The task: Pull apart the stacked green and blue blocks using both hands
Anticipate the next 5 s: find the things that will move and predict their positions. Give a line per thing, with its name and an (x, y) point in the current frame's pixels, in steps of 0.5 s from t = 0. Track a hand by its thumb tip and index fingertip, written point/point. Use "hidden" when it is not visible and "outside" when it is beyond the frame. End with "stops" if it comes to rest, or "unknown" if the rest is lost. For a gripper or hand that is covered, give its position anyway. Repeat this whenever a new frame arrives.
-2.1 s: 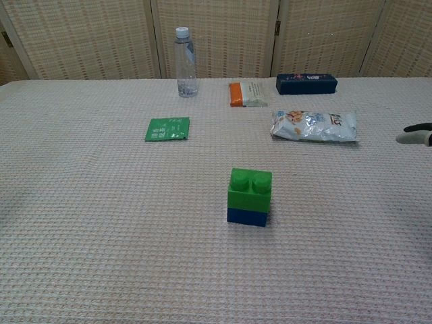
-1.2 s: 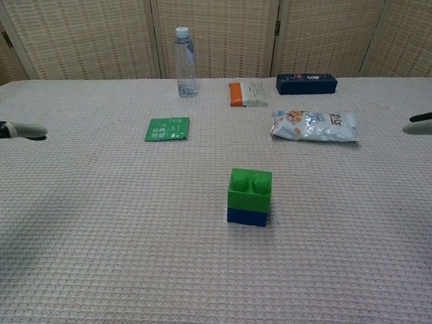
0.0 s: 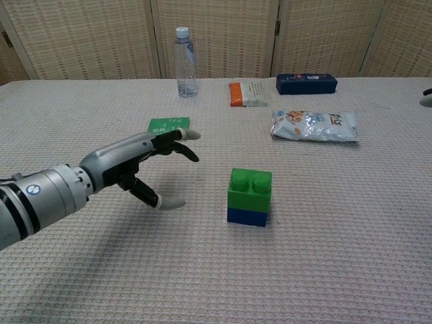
green toy block: (250, 191) (250, 191) (250, 191) (250, 193) (250, 193) (249, 191) (239, 175) (217, 147) (174, 91) (153, 68) (156, 79)
blue toy block: (248, 207) (248, 207) (248, 207) (248, 209) (249, 210) (247, 208) (238, 192) (220, 169) (183, 121) (164, 102) (166, 111)
left robot hand: (185, 202)/(200, 136) (215, 208)/(226, 144) (234, 209)/(243, 146) (243, 206)/(250, 149) (244, 206)/(252, 156) (245, 200)/(251, 163) (234, 184)/(238, 152) (211, 156)/(216, 123) (166, 100)/(174, 68) (142, 76)/(149, 47) (146, 88)/(154, 56)
right robot hand: (431, 179)/(419, 102) (431, 184)/(416, 107) (431, 185)/(418, 108) (431, 184)/(420, 107) (431, 185)/(420, 108) (431, 186)/(417, 109) (431, 191)/(412, 113) (427, 193)/(397, 112) (413, 191)/(364, 106) (339, 163)/(306, 111) (278, 157)/(254, 116)

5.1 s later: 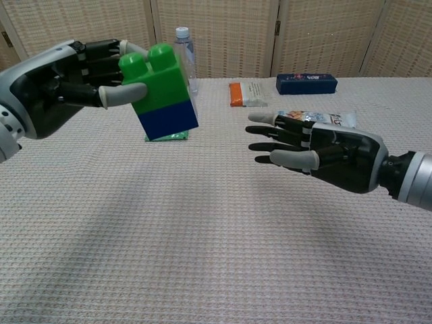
green toy block: (157, 81) (164, 87) (169, 91) (175, 98) (179, 102) (183, 105) (185, 104) (187, 101) (188, 91) (190, 45) (162, 87)
blue toy block: (167, 113) (174, 118) (178, 123) (182, 131) (186, 135) (189, 137) (191, 137) (192, 134) (193, 134) (197, 140) (236, 141)
left robot hand: (147, 90)/(155, 57) (156, 96)/(163, 64) (160, 100)/(168, 68) (166, 106)/(173, 75) (170, 110)/(178, 79) (174, 114)/(182, 81) (174, 112)/(182, 80) (175, 108)/(182, 75) (175, 98)/(181, 64) (175, 51)/(176, 19) (151, 93)/(155, 62)
right robot hand: (270, 157)/(248, 117) (231, 135)/(215, 98) (213, 139)/(200, 101) (205, 143)/(193, 107) (202, 145)/(192, 111) (199, 142)/(193, 111) (199, 140)/(196, 109) (199, 137)/(199, 107) (199, 144)/(201, 113) (206, 156)/(208, 125) (247, 157)/(246, 121)

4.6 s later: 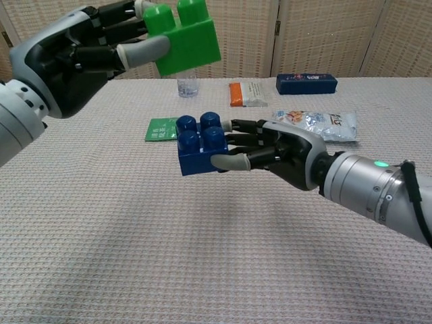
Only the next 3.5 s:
green toy block: (183, 37) (155, 105) (119, 142) (95, 151) (101, 172) (97, 173) stops
blue toy block: (202, 144) (248, 140) (298, 144) (325, 158) (319, 176) (286, 177) (273, 181) (273, 181)
left robot hand: (169, 44)/(169, 11) (144, 111)/(150, 80) (111, 151)/(116, 122) (89, 159)/(94, 132) (92, 180)/(101, 154) (90, 176)/(102, 109) (20, 166)/(53, 82) outside
right robot hand: (211, 159)/(213, 128) (260, 157)/(257, 118) (311, 158)/(302, 121) (337, 170)/(324, 134) (333, 186)/(316, 151) (346, 167)/(313, 113) (425, 162)/(379, 86) (431, 189)/(419, 110)

